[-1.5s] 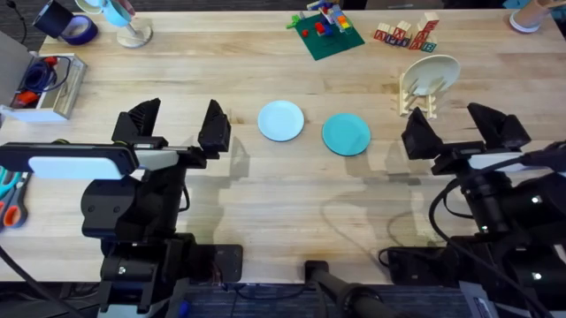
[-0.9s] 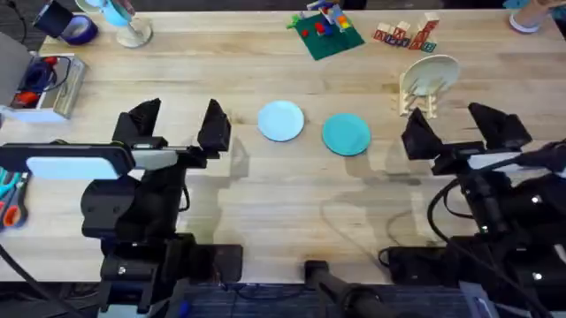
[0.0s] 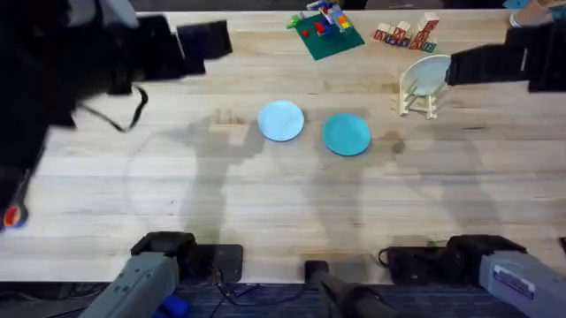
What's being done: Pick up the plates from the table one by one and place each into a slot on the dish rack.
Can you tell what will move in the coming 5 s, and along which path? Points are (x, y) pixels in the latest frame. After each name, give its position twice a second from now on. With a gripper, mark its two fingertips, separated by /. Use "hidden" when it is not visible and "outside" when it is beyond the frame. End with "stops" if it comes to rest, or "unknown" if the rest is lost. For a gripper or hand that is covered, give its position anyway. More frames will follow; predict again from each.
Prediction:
robot's left gripper: (163, 42)/(216, 35) (193, 38)/(239, 26) (207, 64)/(249, 47) (250, 80)/(259, 77) (264, 69)/(264, 69) (270, 75)/(270, 75) (270, 86)/(270, 86) (266, 89)/(266, 89) (259, 90)/(259, 90) (260, 92)/(260, 92) (261, 100)/(261, 100)
robot's right gripper: (454, 77)/(515, 76) (455, 72)/(516, 73) (456, 66)/(515, 78) (457, 55)/(516, 69) stops

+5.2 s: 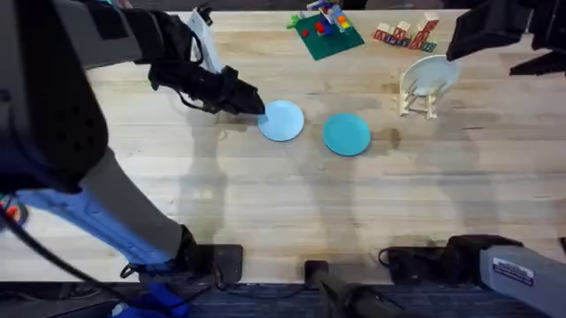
light blue plate: (281, 120) (283, 115) (284, 114) (284, 114) (285, 114) (286, 116) (286, 116) (286, 116) (285, 115) (284, 110) (282, 99)
robot's left gripper: (262, 109)/(262, 109) (268, 121)/(268, 121) (269, 120)/(269, 120) (269, 120)/(269, 120) (269, 120)/(269, 120) (269, 119)/(269, 119) (269, 119)/(269, 119) (269, 119)/(269, 119) (269, 119)/(269, 119) (266, 121)/(266, 121) (242, 66)/(242, 66)
robot's right gripper: (457, 55)/(516, 69) (457, 54)/(515, 69) (438, 42)/(486, 63) (348, 58)/(380, 78) (303, 83)/(336, 95) (286, 102)/(318, 109) (280, 104)/(312, 111) (282, 105)/(307, 110) (294, 108)/(298, 109) (293, 108)/(293, 108) (293, 91)/(293, 91)

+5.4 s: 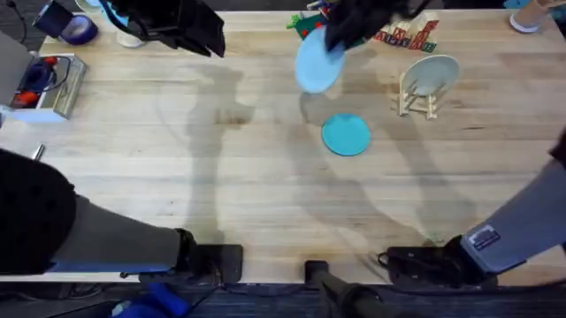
light blue plate: (319, 59) (438, 12) (465, 14) (483, 15) (505, 20) (500, 31) (468, 45) (448, 57) (441, 61) (442, 63) (443, 65)
robot's left gripper: (211, 50)/(220, 49) (193, 57)/(234, 54) stops
robot's right gripper: (332, 48)/(332, 48) outside outside outside (515, 1)/(515, 1) (505, 16)/(505, 16) (468, 32)/(468, 32) (451, 44)/(451, 44) (443, 48)/(443, 48) stops

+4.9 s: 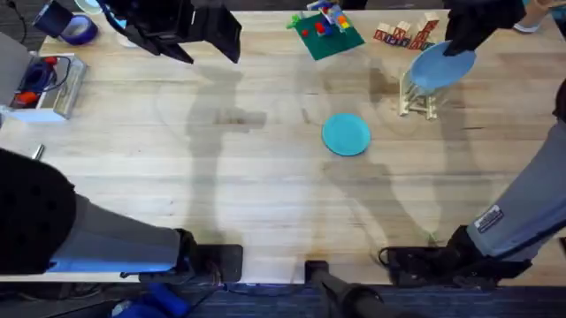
light blue plate: (443, 65) (440, 64) (440, 67) (435, 77) (430, 84) stops
robot's right gripper: (446, 52)/(446, 52) (443, 51)/(443, 51) (444, 53)/(444, 53) (438, 63)/(438, 63) (438, 65)/(438, 60) (443, 65)/(443, 61) (451, 55)/(451, 47) (480, 48)/outside outside outside outside

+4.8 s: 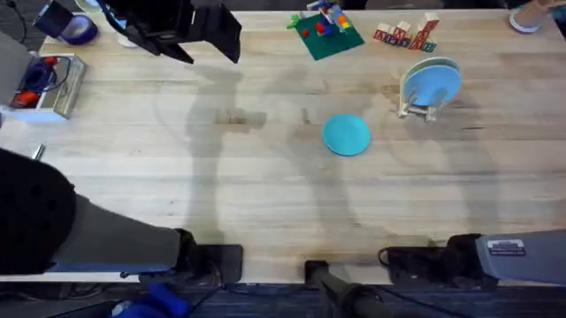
robot's left gripper: (193, 57)/(234, 54) (214, 49)/(250, 40) (245, 49)/(263, 45) (325, 61)/(325, 61) (359, 70)/(359, 69) (352, 95)/(352, 95) (339, 109)/(339, 109) (336, 112)/(336, 112) (333, 120)/(333, 120) (330, 134)/(330, 134) (333, 137)/(333, 137)

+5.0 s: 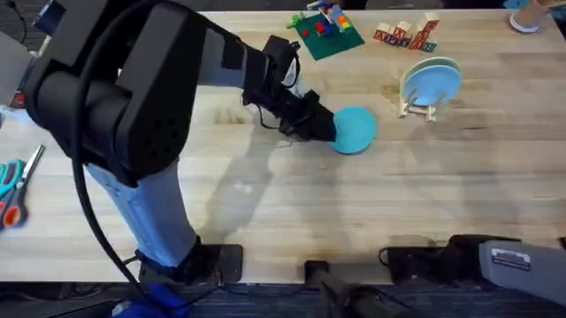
teal plate: (352, 130) (352, 130) (352, 130) (352, 130) (352, 130) (352, 130) (352, 130) (352, 130) (351, 129) (350, 127) (373, 88)
robot's left gripper: (333, 137)/(333, 137) (333, 137)/(333, 137) (333, 137)/(333, 137) (333, 137)/(333, 137) (333, 137)/(333, 137) (333, 137)/(333, 137) (333, 137)/(333, 137) (333, 137)/(333, 137) (333, 137)/(333, 137) (326, 118)/(326, 118) (278, 72)/(278, 72)
robot's right gripper: outside outside (422, 84)/(462, 92) (391, 111)/(423, 123) (378, 121)/(409, 134) (374, 109)/(404, 121) (355, 123)/(385, 128) (356, 122)/(372, 125) (364, 124)/(365, 124) (363, 123)/(363, 123) (381, 79)/(381, 79)

